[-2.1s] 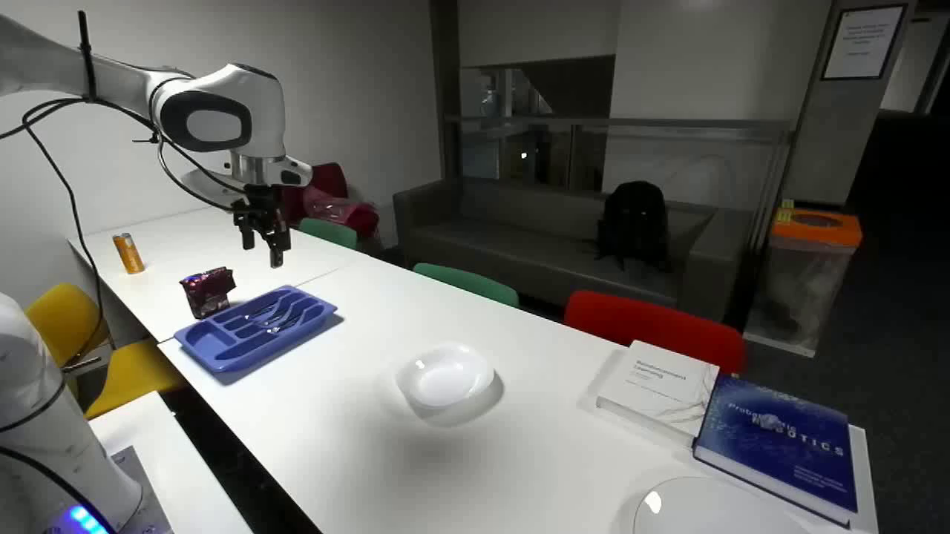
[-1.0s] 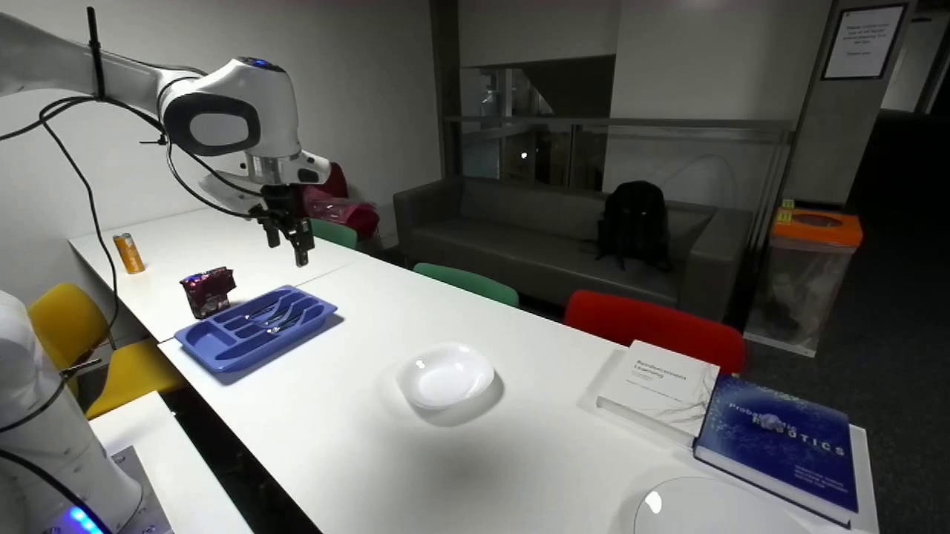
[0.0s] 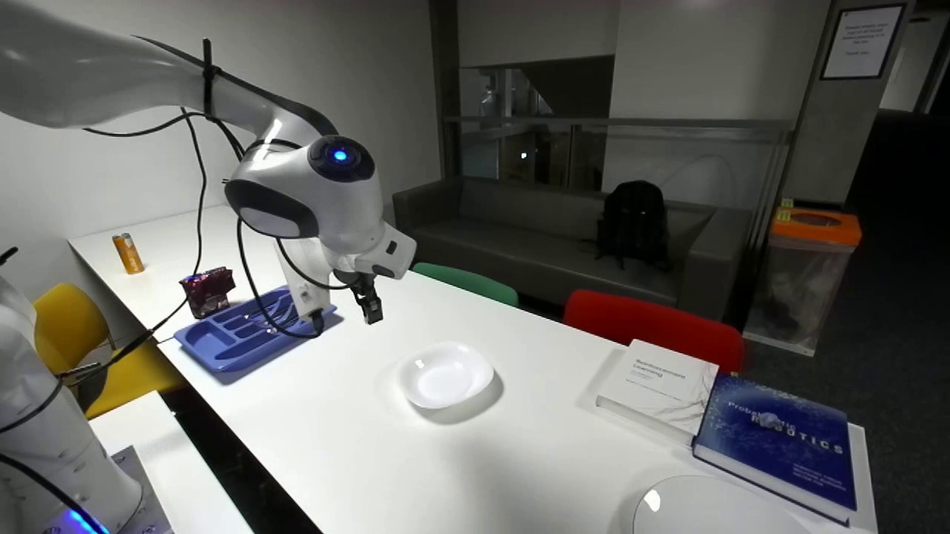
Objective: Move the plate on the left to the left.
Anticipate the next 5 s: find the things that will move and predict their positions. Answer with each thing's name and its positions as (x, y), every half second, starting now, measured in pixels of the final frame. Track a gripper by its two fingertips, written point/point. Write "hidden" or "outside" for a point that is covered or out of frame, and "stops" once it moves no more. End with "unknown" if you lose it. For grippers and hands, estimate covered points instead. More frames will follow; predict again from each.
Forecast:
gripper: (371, 322)/(354, 284) (374, 327)/(358, 290) (375, 327)/(358, 290) (378, 321)/(361, 284) (406, 321)/(391, 284) (424, 349)/(406, 310) (450, 357)/(433, 318) (463, 377)/(447, 337) stops

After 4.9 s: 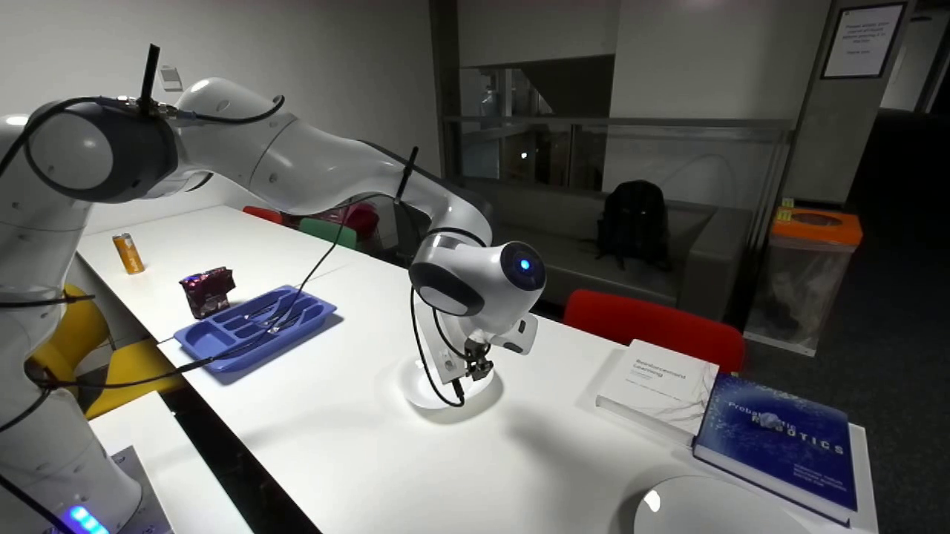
gripper: (466, 374)/(449, 335) (466, 374)/(449, 335) (466, 374)/(449, 335) (466, 374)/(449, 335) (466, 374)/(449, 335) (466, 374)/(449, 335) (466, 374)/(449, 335) (467, 376)/(450, 337) (490, 379)/(469, 342) (503, 379)/(480, 343) (505, 374)/(481, 340)

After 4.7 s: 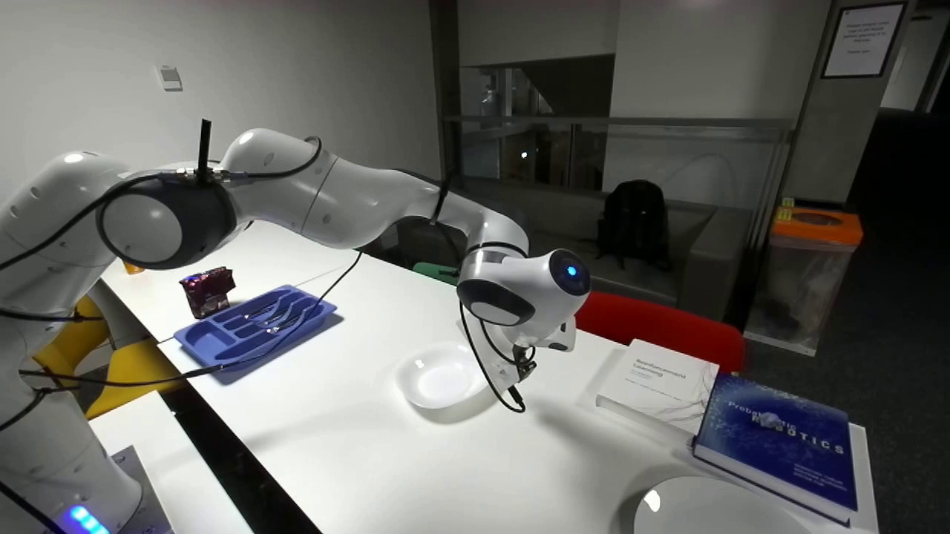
small white deep plate: (445, 378) (445, 378) (445, 378) (445, 378) (444, 377) (444, 377) (444, 377) (443, 376) (441, 375) (429, 369) (424, 363)
gripper: (505, 377)/(481, 341) (503, 377)/(480, 344) (495, 388)/(471, 356) (492, 390)/(468, 358) (486, 389)/(463, 357) (480, 390)/(457, 359) (481, 391)/(457, 360) (481, 390)/(457, 360) (478, 388)/(454, 359) (468, 382)/(453, 364) (460, 375)/(457, 372)

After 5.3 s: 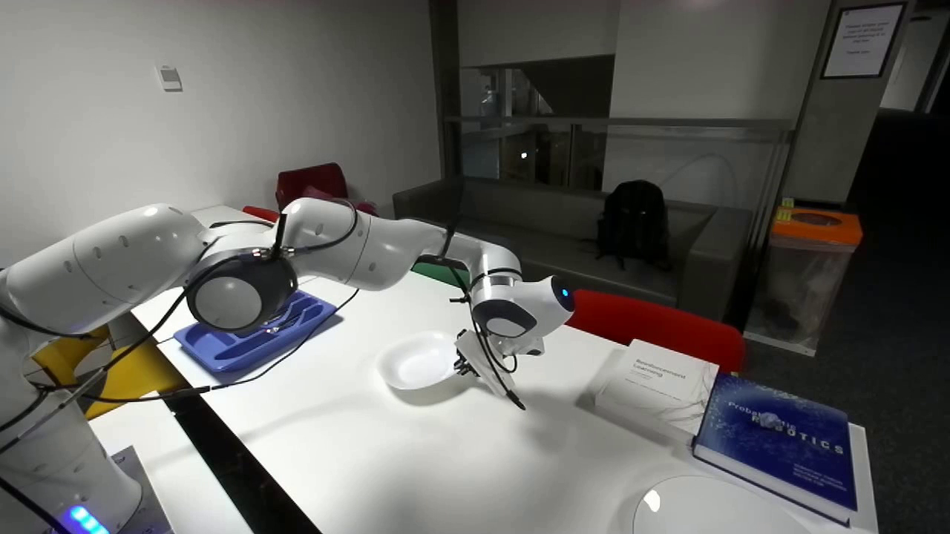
small white deep plate: (423, 362) (417, 359) (408, 356) (392, 353) (377, 350) (373, 346) (387, 334) stops
gripper: (459, 374)/(456, 370) (454, 368)/(452, 366) (442, 358)/(441, 356) (428, 353)/(427, 352) (416, 350)/(415, 349) (413, 347)/(411, 345) (419, 338)/(419, 336) (422, 341)/(421, 339) (419, 339)/(418, 337) (423, 344)/(414, 331) (435, 350)/(417, 323)

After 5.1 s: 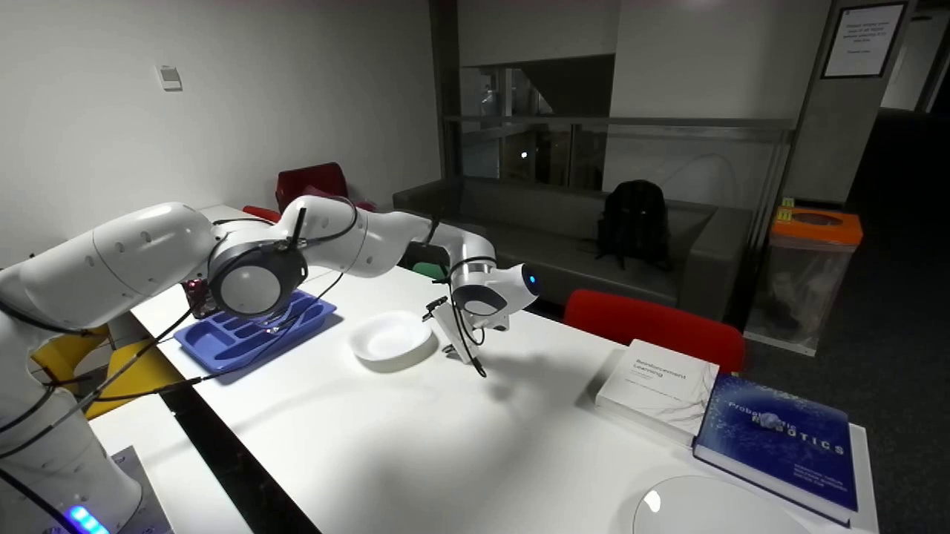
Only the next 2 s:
gripper: (443, 351)/(424, 324) (473, 350)/(454, 322) (468, 353)/(452, 323) (443, 376)/(423, 348) (432, 383)/(412, 354)

